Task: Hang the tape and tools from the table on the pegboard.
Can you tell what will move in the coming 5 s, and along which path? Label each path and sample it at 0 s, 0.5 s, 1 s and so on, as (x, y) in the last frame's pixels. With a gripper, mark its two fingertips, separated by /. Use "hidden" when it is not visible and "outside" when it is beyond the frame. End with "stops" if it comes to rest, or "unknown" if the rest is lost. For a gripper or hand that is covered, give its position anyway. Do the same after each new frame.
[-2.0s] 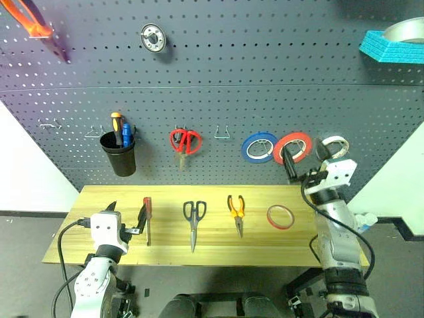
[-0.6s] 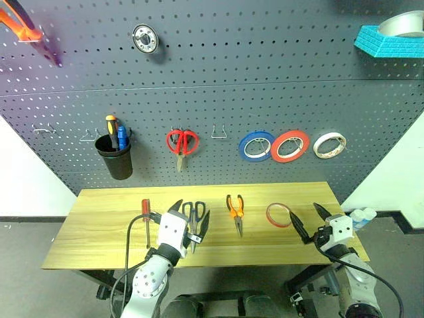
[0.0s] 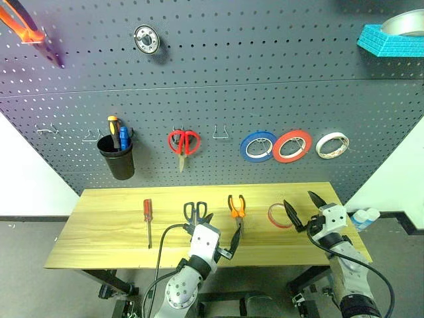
thin red tape roll: (281, 216) (282, 216) (283, 215) (283, 208) (282, 206) stops
orange and black pliers: (238, 213) (239, 213) (239, 212) (238, 205) stops
dark blue scissors: (195, 223) (195, 223) (196, 221) (193, 214) stops
left gripper: (213, 213)/(240, 225) (140, 184)/(172, 190) (135, 184)/(165, 193) (116, 194)/(141, 202) (138, 202)/(154, 219) (165, 187)/(179, 210) (174, 172)/(191, 193) (172, 178)/(190, 200) (171, 181)/(190, 204) (176, 188)/(195, 213) (172, 191)/(190, 215)
right gripper: (284, 200)/(308, 191) (286, 199)/(311, 190) (284, 199)/(309, 190) (285, 197)/(311, 188) (278, 190)/(304, 180) (269, 189)/(293, 178) (266, 202)/(285, 187) (266, 209)/(285, 194) (267, 215)/(285, 200) (266, 219)/(285, 204) (271, 218)/(282, 208)

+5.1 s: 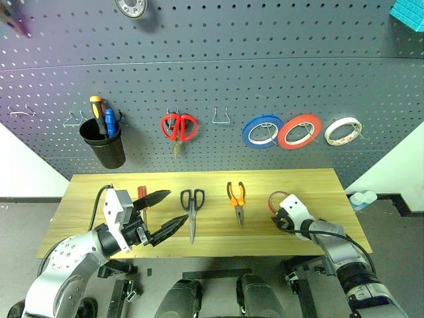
thin red tape roll: (282, 204) (296, 198) (314, 190) (333, 183) (324, 164) (312, 148) (306, 140) (298, 137) (297, 136) (306, 135) (308, 132)
left gripper: (171, 191)/(189, 215) (169, 192)/(186, 216) (167, 192)/(183, 216) (166, 192)/(181, 216) (165, 191)/(181, 215) (164, 189)/(180, 213) (167, 183)/(184, 207) (169, 180)/(187, 204) (167, 183)/(186, 206) (157, 189)/(177, 211) (154, 191)/(176, 214)
right gripper: (272, 217)/(281, 209) (286, 207)/(291, 204) (301, 196)/(306, 194) (317, 185)/(322, 184) (308, 168)/(313, 167) (296, 154)/(301, 153) (287, 155)/(296, 153) (272, 174)/(290, 170) (247, 187)/(269, 181) (229, 193)/(246, 184) (227, 194)/(244, 187)

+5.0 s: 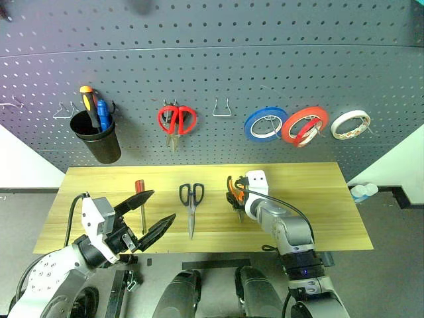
thin red tape roll: (308, 132) (309, 131) (310, 131) (310, 130) (309, 130) (308, 130) (308, 130) (305, 132) (300, 137) (295, 141) (290, 141)
orange and black pliers: (238, 197) (237, 197) (237, 197) (237, 196) (237, 196) (237, 195) (238, 188) (236, 164) (231, 139) (226, 113) (218, 102)
left gripper: (154, 191)/(176, 214) (153, 195)/(175, 219) (155, 193)/(177, 217) (157, 192)/(178, 216) (157, 189)/(180, 212) (158, 185)/(182, 208) (160, 183)/(182, 205) (161, 170)/(184, 193) (154, 167)/(177, 188) (147, 165)/(170, 183) (141, 169)/(164, 186)
right gripper: (227, 194)/(244, 187) (224, 195)/(242, 188) (223, 196)/(242, 189) (223, 197)/(241, 190) (226, 197)/(240, 192) (230, 197)/(239, 193) (232, 193)/(243, 188) (229, 170)/(243, 163) (222, 147)/(237, 139) (216, 123)/(232, 116) (208, 111)/(221, 108)

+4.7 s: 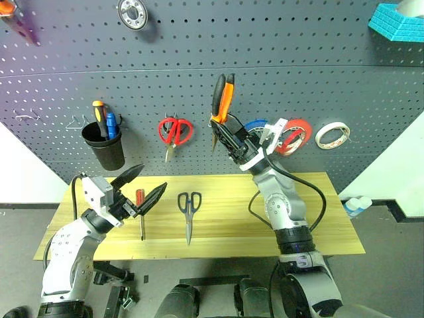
thin red tape roll: (291, 142) (289, 141) (289, 141) (289, 141) (290, 140) (294, 139) (296, 138) (296, 138) (298, 137) (301, 134) (303, 131)
orange and black pliers: (221, 111) (216, 97) (216, 89) (217, 82) (218, 85) (218, 87) (218, 86) (219, 81) (222, 82) (223, 93) (221, 99)
dark blue scissors: (189, 214) (188, 215) (187, 215) (187, 215) (188, 213) (189, 212) (190, 211) (190, 211) (190, 210) (190, 207) (189, 205)
left gripper: (144, 164)/(167, 182) (139, 171)/(162, 189) (142, 168)/(167, 186) (149, 159)/(176, 178) (150, 161)/(177, 178) (148, 162)/(175, 179) (149, 157)/(177, 174) (153, 152)/(181, 170) (154, 159)/(181, 177) (155, 165)/(181, 182) (151, 176)/(176, 193)
right gripper: (211, 120)/(226, 115) (206, 104)/(218, 104) (205, 96)/(218, 96) (206, 88)/(221, 88) (206, 91)/(223, 89) (206, 92)/(224, 89) (206, 90)/(224, 87) (207, 86)/(225, 84) (210, 87)/(228, 84) (213, 100)/(230, 95) (210, 112)/(232, 101)

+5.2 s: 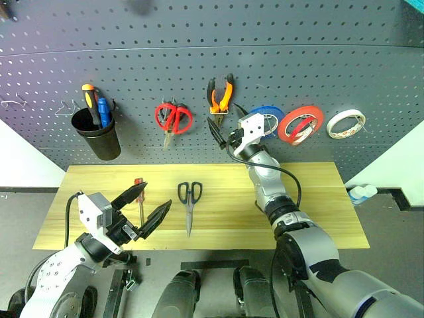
thin red tape roll: (303, 131) (303, 131) (303, 131) (302, 130) (298, 130) (297, 129) (301, 124) (298, 121) (296, 121) stops
orange and black pliers: (219, 101) (220, 101) (218, 102) (217, 102) (215, 103) (215, 101) (215, 95) (211, 93) (210, 93) stops
dark blue scissors: (189, 205) (189, 205) (189, 206) (188, 206) (186, 206) (186, 205) (184, 201) (183, 201) (182, 201) (182, 201) (183, 194)
left gripper: (147, 182)/(172, 199) (141, 193)/(164, 212) (143, 187)/(165, 205) (148, 182)/(169, 197) (148, 188)/(171, 197) (147, 195)/(173, 203) (157, 197)/(182, 205) (166, 201)/(193, 206) (167, 199)/(192, 204) (176, 204)/(184, 206) (177, 195)/(183, 198)
right gripper: (207, 117)/(233, 103) (221, 99)/(250, 89) (238, 113)/(262, 100) (246, 146)/(263, 125) (255, 191)/(264, 162) (262, 214)/(266, 181) (261, 215)/(266, 181) (258, 211)/(264, 178) (256, 205)/(264, 173) (254, 200)/(264, 168) (253, 197)/(263, 166)

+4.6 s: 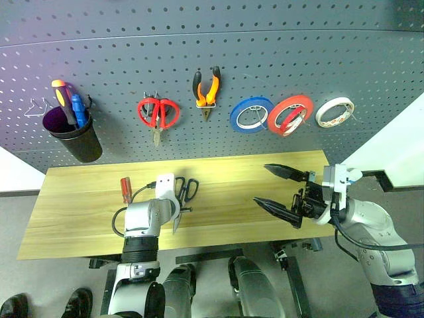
thin red tape roll: (292, 121) (293, 120) (294, 120) (296, 119) (300, 120) (300, 122) (296, 125) (292, 130) (291, 132) (290, 133) (288, 133)
orange and black pliers: (207, 93) (207, 93) (207, 92) (208, 91) (211, 91) (212, 93) (212, 98) (211, 103) (211, 106) stops
dark blue scissors: (182, 201) (183, 192) (184, 182) (184, 181) (177, 176) (169, 162) (160, 151) (150, 152) (140, 161) (150, 159) (157, 144)
left gripper: (176, 204)/(183, 206) (177, 193)/(183, 196) (177, 182)/(183, 186) (177, 180)/(182, 184) (168, 176)/(174, 180) (159, 163)/(165, 167) (151, 152)/(156, 156) (141, 153)/(147, 157) (132, 163)/(138, 165) (141, 161)/(147, 163) (147, 146)/(153, 148)
right gripper: (253, 198)/(264, 166) (253, 197)/(263, 166) (252, 195)/(263, 166) (257, 195)/(267, 167) (264, 200)/(271, 171) (261, 189)/(268, 160) (256, 180)/(265, 151) (257, 185)/(266, 157) (257, 189)/(266, 160) stops

